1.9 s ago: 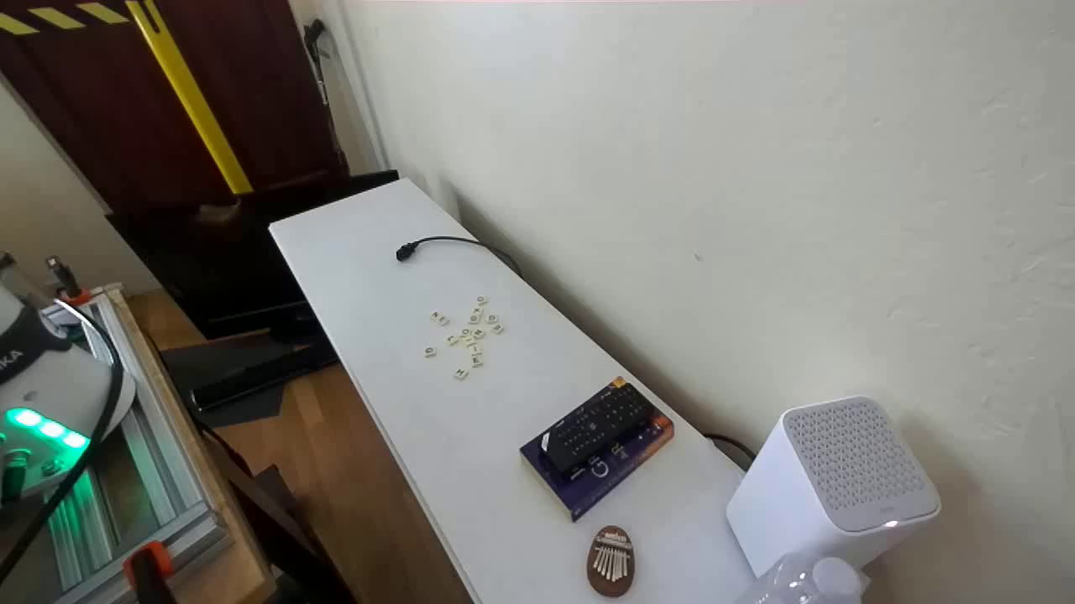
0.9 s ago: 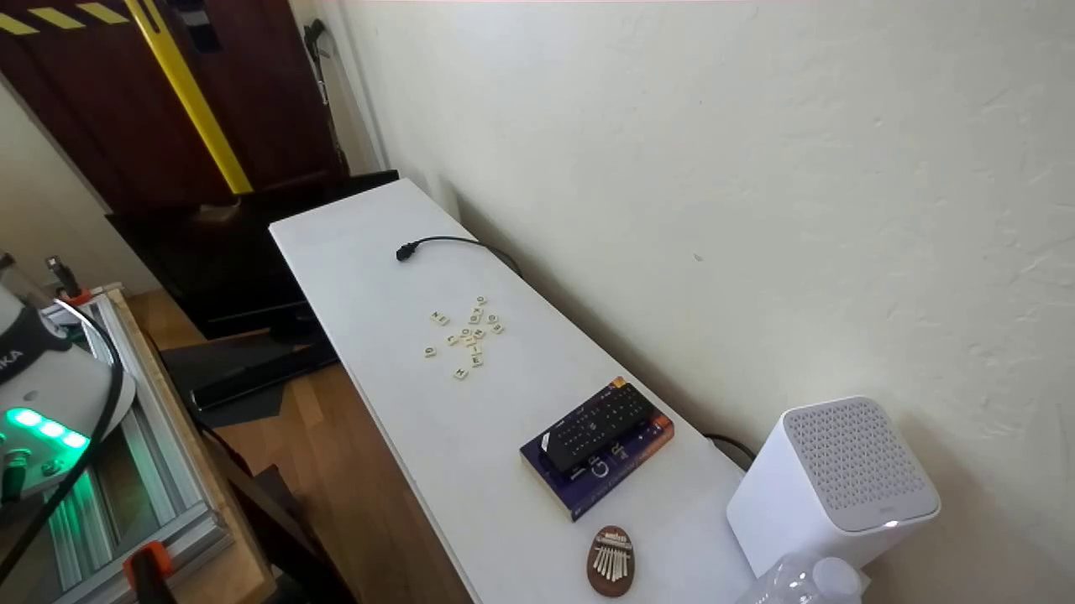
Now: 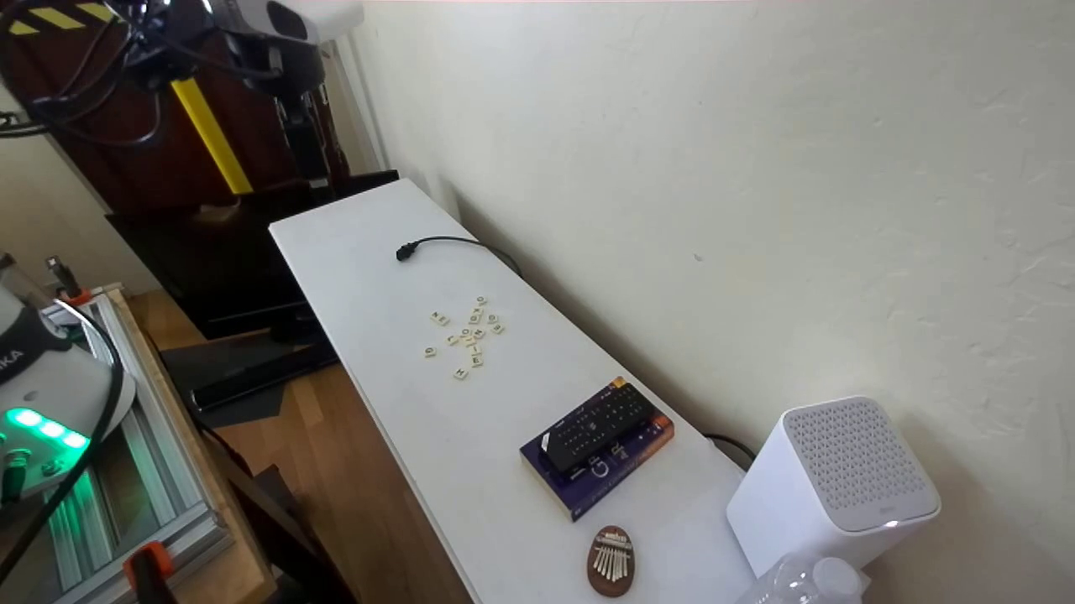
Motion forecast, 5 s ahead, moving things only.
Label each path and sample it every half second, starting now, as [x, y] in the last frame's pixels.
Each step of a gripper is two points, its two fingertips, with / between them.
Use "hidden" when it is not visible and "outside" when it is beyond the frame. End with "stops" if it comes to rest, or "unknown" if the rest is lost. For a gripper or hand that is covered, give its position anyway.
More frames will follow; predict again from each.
gripper: [327, 199]/[319, 159] [327, 209]/[320, 170] [366, 235]/[353, 201] [391, 277]/[373, 248] [411, 303]/[394, 274] [413, 303]/[396, 275] [436, 309]/[415, 282] [450, 333]/[427, 309] [447, 340]/[428, 324] [451, 341]/[430, 318] [455, 336]/[438, 313]

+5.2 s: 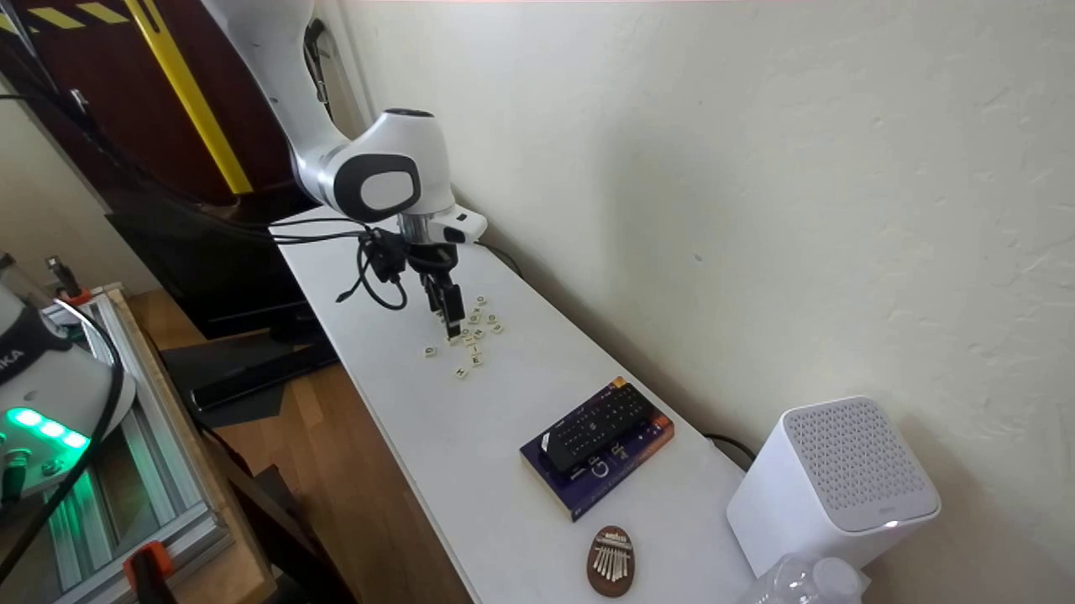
gripper: [454, 335]/[438, 312] [451, 349]/[436, 327] [450, 350]/[438, 327] [452, 351]/[443, 328] [456, 340]/[448, 317] [465, 330]/[457, 306] [465, 326]/[448, 299] [457, 333]/[445, 316] [452, 331]/[450, 329] [453, 339]/[453, 338] [450, 344]/[449, 344]

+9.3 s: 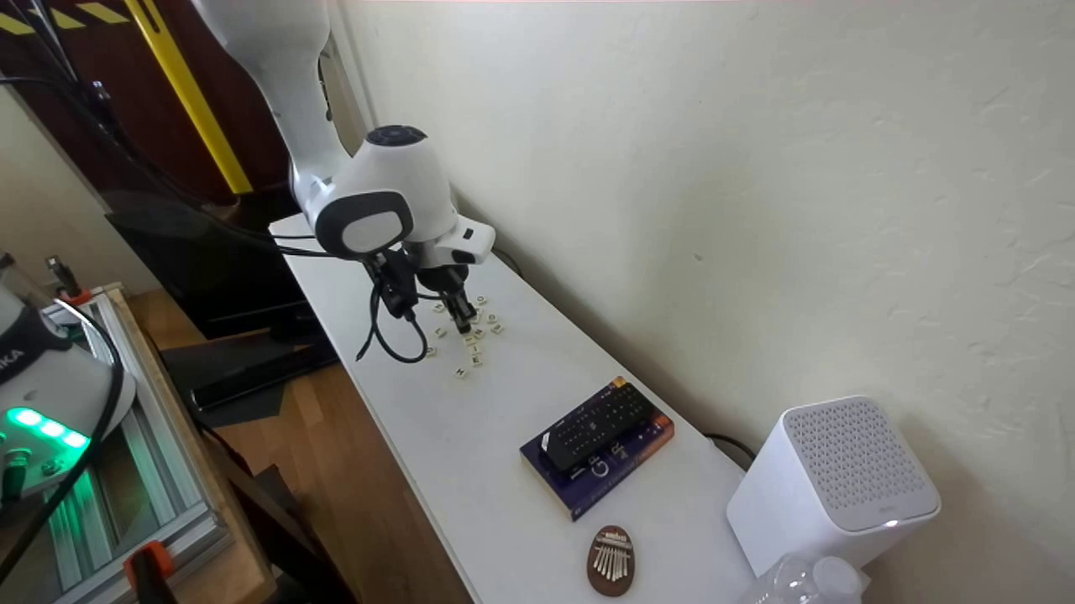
gripper: [465, 331]/[465, 331] [465, 331]/[465, 331] [461, 332]/[460, 332] [455, 334]/[455, 334] [452, 336]/[452, 336] stops

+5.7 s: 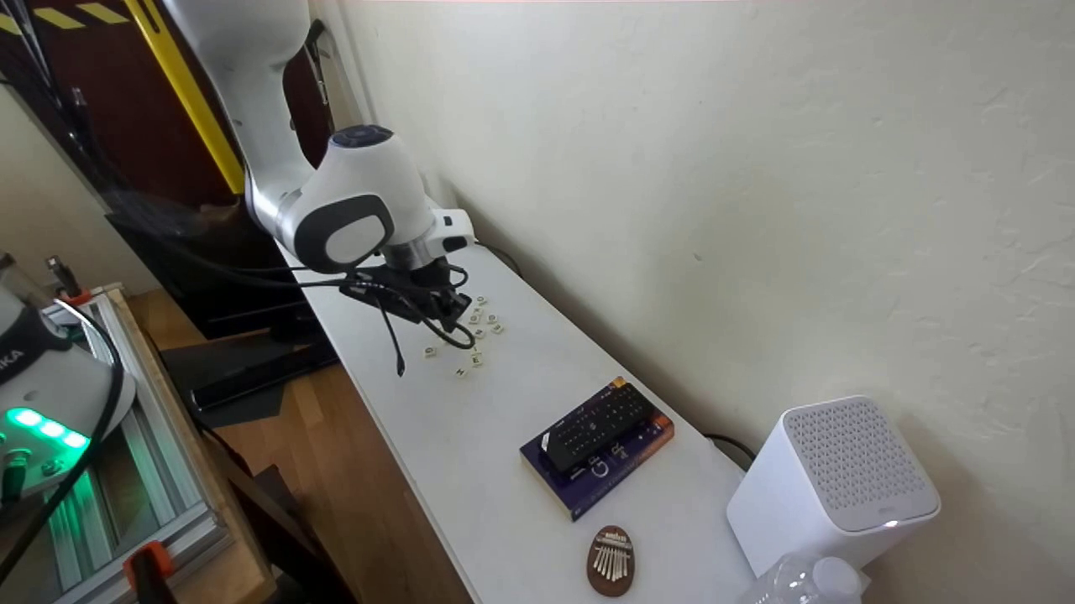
cream letter tile: [477, 334] [477, 334] [477, 334] [477, 334] [477, 334] [477, 334] [477, 334] [472, 337] [468, 341] [466, 348] [466, 353]
gripper: [451, 330]/[451, 329] [464, 328]/[464, 328] [473, 326]/[473, 326] [477, 325]/[477, 325] [478, 331]/[478, 331] [479, 333]/[479, 333] [477, 332]/[477, 332] [472, 332]/[471, 332] [461, 337]/[461, 336] [457, 344]/[457, 344] [455, 347]/[454, 347]

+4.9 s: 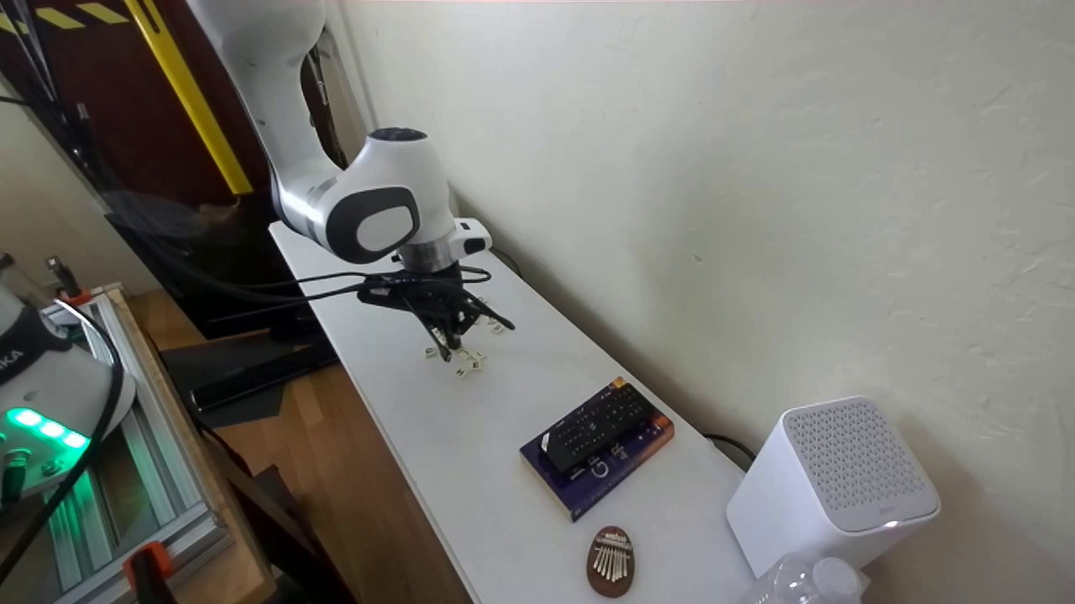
gripper: [455, 347]/[455, 347] [454, 347]/[453, 347] [452, 347]/[452, 347] [451, 346]/[450, 346] [448, 345]/[447, 345] [445, 344]/[445, 344] [446, 343]/[446, 342] [454, 337]/[453, 337] [447, 342]/[447, 342] [434, 351]/[434, 350] [422, 345]/[422, 345]

